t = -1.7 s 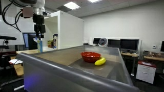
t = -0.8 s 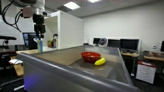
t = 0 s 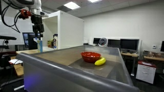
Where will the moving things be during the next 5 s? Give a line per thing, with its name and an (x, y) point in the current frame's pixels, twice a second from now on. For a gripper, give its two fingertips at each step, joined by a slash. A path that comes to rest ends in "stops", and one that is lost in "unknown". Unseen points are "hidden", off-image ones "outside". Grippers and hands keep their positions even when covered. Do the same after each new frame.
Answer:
gripper: (42, 37)/(37, 37) (41, 37)/(37, 37) (42, 36)/(38, 36) (42, 36)/(38, 36) (41, 38)/(37, 38) (40, 40)/(36, 40) (40, 40)/(36, 40) (40, 40)/(36, 40) (41, 39)/(37, 39) (42, 40)/(38, 40) (42, 41)/(38, 42)

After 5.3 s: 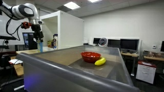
blue and green box: (40, 47) (40, 47) (40, 47) (40, 47) (41, 46) (44, 43) (47, 41) stops
gripper: (42, 42)/(38, 42) (42, 43)/(38, 43) (43, 44)/(39, 44) (43, 45)/(39, 45) (43, 45)/(39, 45) (46, 40)/(43, 41) (49, 39)/(45, 40) stops

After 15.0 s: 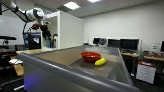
gripper: (50, 40)/(47, 40) (50, 40)/(47, 40) (49, 40)/(46, 40) (48, 40)/(45, 40) (47, 39)/(44, 40) (45, 38)/(42, 39) (46, 34)/(41, 36) (47, 33)/(42, 36) (49, 34)/(44, 36) (50, 36)/(46, 38) (51, 38)/(47, 40)

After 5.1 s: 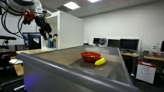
gripper: (51, 38)/(47, 40) (51, 38)/(47, 40) (54, 39)/(49, 41) (57, 43)/(51, 45) (56, 44)/(51, 45) (53, 41)/(49, 41) (52, 39)/(48, 39) (52, 38)/(49, 37) (52, 37)/(51, 36) (55, 36)/(57, 34) (60, 34)/(62, 33)

